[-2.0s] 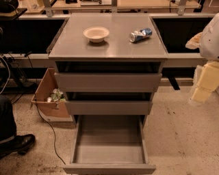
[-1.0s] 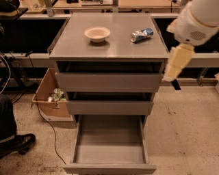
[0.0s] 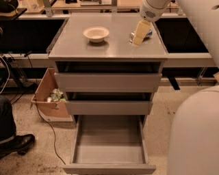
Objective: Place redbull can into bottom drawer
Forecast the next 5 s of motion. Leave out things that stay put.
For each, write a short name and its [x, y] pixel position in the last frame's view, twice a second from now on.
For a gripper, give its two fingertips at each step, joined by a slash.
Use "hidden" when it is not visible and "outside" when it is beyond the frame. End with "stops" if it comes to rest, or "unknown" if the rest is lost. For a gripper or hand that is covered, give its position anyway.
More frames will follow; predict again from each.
robot gripper with yellow fingers: [135, 45]/[141, 12] [138, 48]/[143, 16] [140, 49]/[143, 18] [140, 48]/[143, 20] [138, 47]/[141, 21] [136, 46]/[141, 21] [134, 45]/[145, 22] [131, 43]/[147, 24] [129, 41]/[149, 25] [125, 35]/[151, 28] [123, 31]/[152, 31]

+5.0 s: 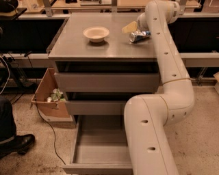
blue and silver Red Bull can: [141, 35] [141, 35] [141, 35] hidden hidden hidden [136, 15] [137, 12] [138, 7] [139, 3] [138, 4]
robot gripper with yellow fingers: [123, 31]/[152, 31] [123, 32]/[153, 34] [121, 33]/[153, 36] [125, 32]/[150, 35] [128, 31]/[147, 33] [129, 29]/[143, 29] [129, 24]/[140, 18] [133, 20]/[142, 13] [136, 14]/[144, 9] [138, 8]/[147, 5] [139, 8]/[147, 5]

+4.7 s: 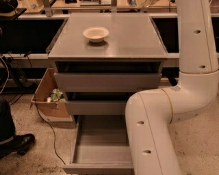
blue and silver Red Bull can: [139, 1] [138, 6] [137, 10] [135, 15] [131, 23] [127, 30] [128, 36] [134, 41] [142, 45] [141, 68] [140, 84]
robot gripper with yellow fingers: [139, 6]/[148, 3] [138, 9]/[147, 6] [137, 12]/[146, 9] [135, 17]/[144, 13] [131, 23]/[140, 20] [127, 30]/[136, 28] [129, 36]/[139, 34] [136, 41]/[145, 40] [144, 45]/[153, 45] [145, 71]/[153, 69] [143, 87]/[151, 84]

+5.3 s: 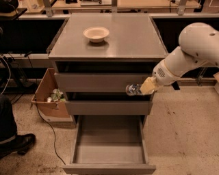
blue and silver Red Bull can: [139, 90] [139, 98] [138, 106] [139, 114] [141, 118] [142, 123] [140, 129] [136, 130] [131, 133] [125, 137] [118, 140]
robot gripper with yellow fingers: [142, 92]/[151, 89] [143, 101]/[149, 97] [143, 109]/[148, 105] [144, 117]/[148, 112] [146, 122]/[149, 117] [146, 127]/[149, 122] [144, 132]/[147, 127] [140, 134]/[143, 129] [135, 137]/[137, 132] [128, 141]/[131, 136] [122, 144]/[125, 139]

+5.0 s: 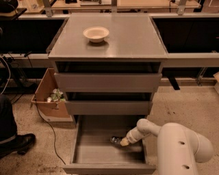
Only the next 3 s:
blue and silver Red Bull can: [118, 140] [116, 142] [113, 143] [111, 144] stops
robot gripper with yellow fingers: [122, 144]/[125, 139] [119, 146]/[122, 141] [116, 147]/[120, 142] [114, 149]/[120, 142] [115, 152]/[124, 138] [123, 154]/[130, 137] [132, 154]/[139, 134]

